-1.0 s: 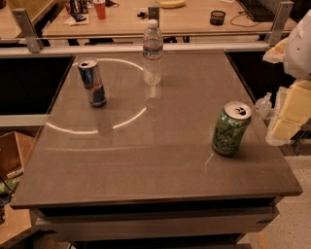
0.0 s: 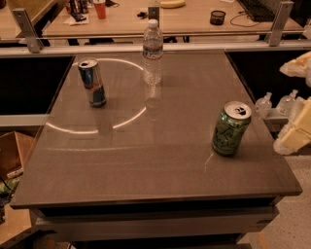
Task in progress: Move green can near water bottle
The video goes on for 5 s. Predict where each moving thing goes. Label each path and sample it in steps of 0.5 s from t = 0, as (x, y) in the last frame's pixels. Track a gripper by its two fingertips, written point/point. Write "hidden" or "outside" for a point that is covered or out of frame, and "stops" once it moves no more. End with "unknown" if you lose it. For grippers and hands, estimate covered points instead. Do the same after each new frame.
robot gripper: (277, 148)/(281, 70) (289, 165)/(305, 88) (292, 179)/(309, 103) (286, 187)/(308, 112) (280, 196)/(300, 122) (267, 197)/(291, 123) (254, 193)/(285, 121) (242, 181)/(282, 119) (230, 172)/(275, 118) (220, 165)/(266, 114) (212, 157)/(258, 108)

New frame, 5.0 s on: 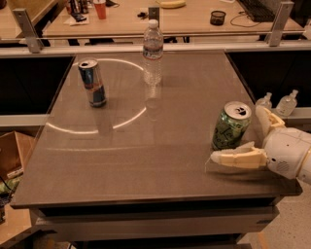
green soda can: (231, 129) (232, 127) (230, 122) (227, 116) (221, 109) (221, 109) (218, 100) (213, 81) (206, 67) (194, 64) (187, 66)
robot gripper: (212, 157)/(258, 108) (212, 141)/(245, 112) (213, 130)/(239, 112) (211, 123)/(235, 107) (206, 117)/(229, 101) (206, 116)/(230, 101) (204, 108)/(226, 92) (199, 89)/(220, 75) (192, 74)/(213, 60) (182, 70)/(202, 58) (175, 71)/(194, 61)

